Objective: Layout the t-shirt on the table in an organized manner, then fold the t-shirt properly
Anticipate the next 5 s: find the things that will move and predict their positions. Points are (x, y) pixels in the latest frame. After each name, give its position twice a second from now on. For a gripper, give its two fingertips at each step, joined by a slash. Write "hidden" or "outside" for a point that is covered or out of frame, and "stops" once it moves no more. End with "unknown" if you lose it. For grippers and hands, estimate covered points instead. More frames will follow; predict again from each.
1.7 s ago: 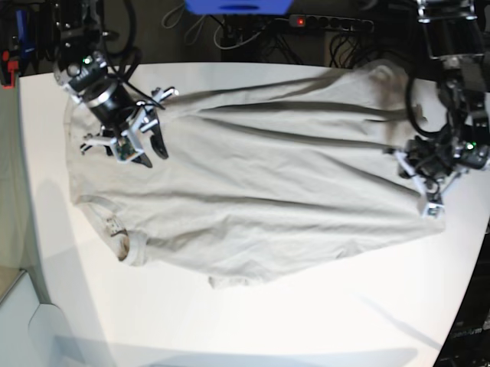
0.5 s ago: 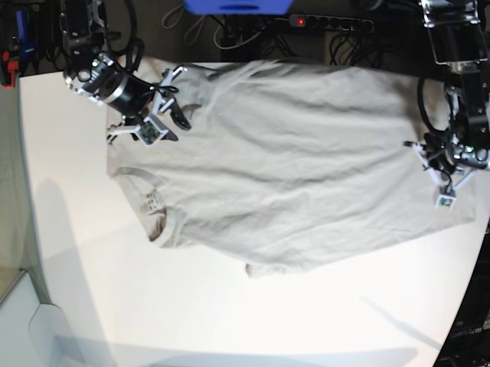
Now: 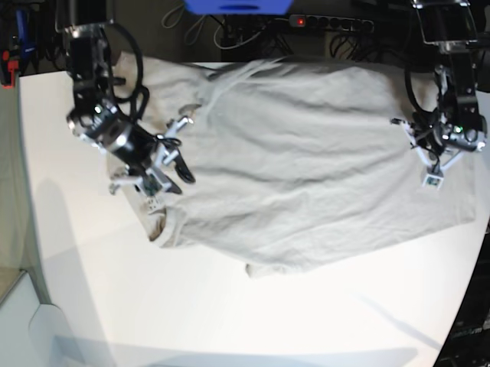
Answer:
light grey t-shirt: (289, 161) (275, 162) (260, 164) (249, 166) (249, 167) (249, 168) (247, 180) (243, 195) (237, 208) stops
robot's left gripper: (423, 140)/(417, 138) (448, 103)/(441, 101) (445, 100)/(438, 98) (428, 85)/(421, 83) (421, 96)/(393, 90) (405, 100)/(386, 96) (399, 174)/(398, 174) (422, 222)/(420, 222) (435, 209)/(421, 209) (441, 179)/(425, 178) (438, 147)/(423, 145)
robot's right gripper: (193, 176)/(182, 185) (189, 226)/(180, 232) (137, 256)/(126, 257) (114, 266)/(104, 265) (113, 247)/(103, 245) (107, 243)/(96, 242) (105, 243)/(95, 241) (103, 242)/(92, 240) (104, 239)/(93, 238) (105, 233)/(94, 232) (118, 230)/(106, 230)

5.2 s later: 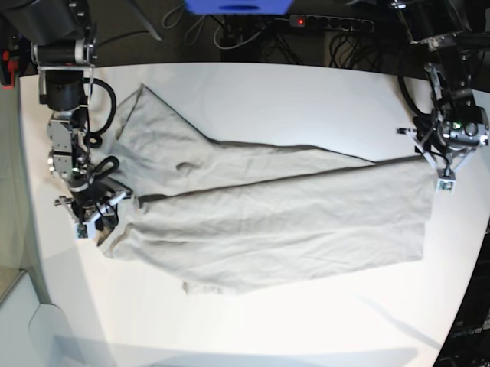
robot's left gripper: (438, 147)/(423, 144) (433, 148)/(417, 146) (432, 148)/(417, 146) (431, 150)/(415, 147) (432, 150)/(416, 147) (424, 143)/(409, 141) (407, 186)/(392, 187) (416, 219)/(401, 223) (451, 194)/(436, 198) (430, 184)/(416, 187) (420, 189)/(410, 191)
robot's right gripper: (116, 228)/(105, 229) (115, 252)/(103, 253) (106, 208)/(92, 209) (142, 159)/(124, 164) (145, 143)/(129, 148) (141, 151)/(138, 152) stops

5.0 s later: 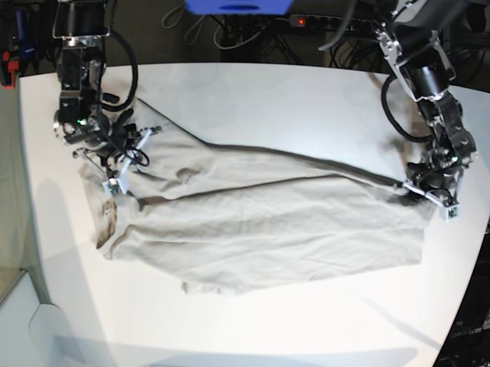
light grey t-shirt: (237, 212) (241, 211) (252, 233) (259, 259) (264, 282) (268, 306) (274, 309) (276, 304) (263, 299) (253, 288) (246, 267)
robot's left gripper: (421, 189)/(409, 192) (415, 163)/(414, 163) (442, 224)/(441, 224) (419, 281)/(418, 281) (442, 337)/(440, 338) (470, 360)/(469, 360) outside outside outside outside (392, 330)/(379, 334)
robot's right gripper: (140, 153)/(137, 154) (136, 153)/(133, 155) (128, 232)/(124, 233) (127, 305)/(124, 306) (118, 359)/(114, 360) outside outside outside outside (96, 361)/(93, 360) (135, 317)/(123, 315)

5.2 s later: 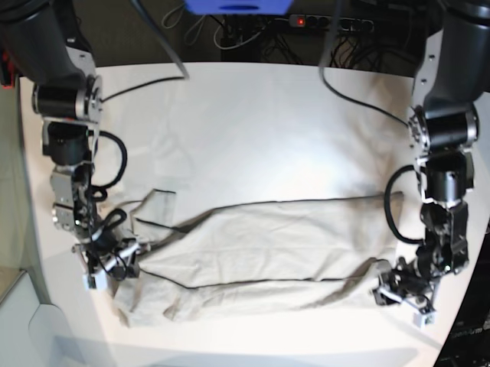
light grey t-shirt: (245, 258) (245, 258) (245, 258) (245, 257) (248, 255) (251, 253) (254, 252) (254, 237) (260, 204) (260, 200) (260, 200)
robot's left gripper: (392, 305)/(378, 308) (384, 243)/(370, 244) (377, 222)/(364, 226) (381, 208)/(378, 209) (405, 188)/(405, 188) (406, 183)/(405, 183) (405, 183)/(405, 183) (405, 174)/(405, 174) (445, 169)/(445, 169) (412, 146)/(412, 146) (400, 124)/(368, 118)
robot's right gripper: (139, 283)/(126, 283) (143, 223)/(131, 225) (141, 197)/(130, 199) (123, 169)/(111, 173) (132, 196)/(117, 202) (169, 192)/(149, 201) (173, 195)/(163, 199) (155, 164)/(153, 165) (105, 178)/(102, 179) (99, 180)/(97, 182) (104, 181)/(102, 182)

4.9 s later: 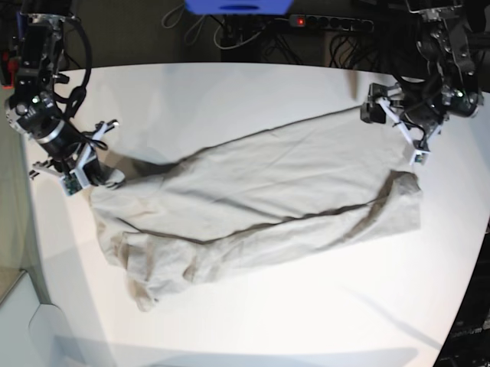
light grey t-shirt: (260, 200) (260, 200) (260, 200) (260, 200) (255, 200) (253, 194) (256, 182) stops
robot's left gripper: (398, 123)/(366, 115) (411, 110)/(381, 112) (395, 119)/(394, 119) (422, 146)/(421, 147) (459, 206)/(458, 206) (463, 159)/(462, 159) (451, 202)/(450, 202) (437, 201)/(437, 201) (441, 196)/(440, 196) (436, 196)/(435, 196) (436, 196)/(435, 196)
robot's right gripper: (104, 181)/(102, 182) (104, 181)/(101, 182) (104, 180)/(101, 182) (92, 214)/(89, 215) (77, 226)/(74, 227) (89, 160)/(87, 161) (78, 202)/(76, 203) (119, 158)/(113, 162) (145, 138)/(121, 155) (149, 122)/(126, 137) (150, 138)/(148, 139)

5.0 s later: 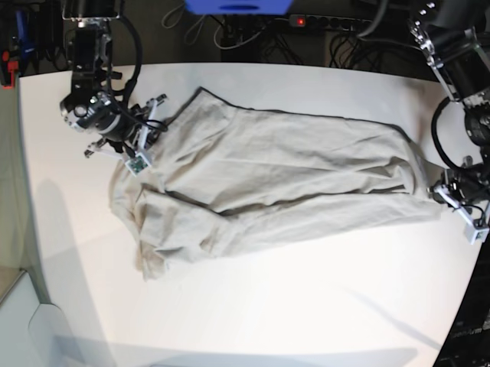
light grey t-shirt: (258, 181) (260, 200) (251, 260) (227, 324) (228, 299) (234, 268) (234, 292) (232, 318) (226, 338) (214, 315) (230, 246)
robot's left gripper: (436, 196)/(435, 196) (432, 223)/(431, 223) (418, 343)/(417, 343) outside (440, 364)/(439, 365) (431, 261)/(430, 261) (421, 333)/(421, 334) outside outside (416, 355)/(415, 355) (413, 226)/(412, 226)
robot's right gripper: (150, 138)/(148, 139) (123, 194)/(120, 196) (89, 321)/(85, 323) outside (48, 337)/(45, 338) (65, 230)/(62, 231) (52, 303)/(49, 304) (47, 365)/(44, 365) outside (25, 283)/(21, 283) (66, 183)/(63, 184)

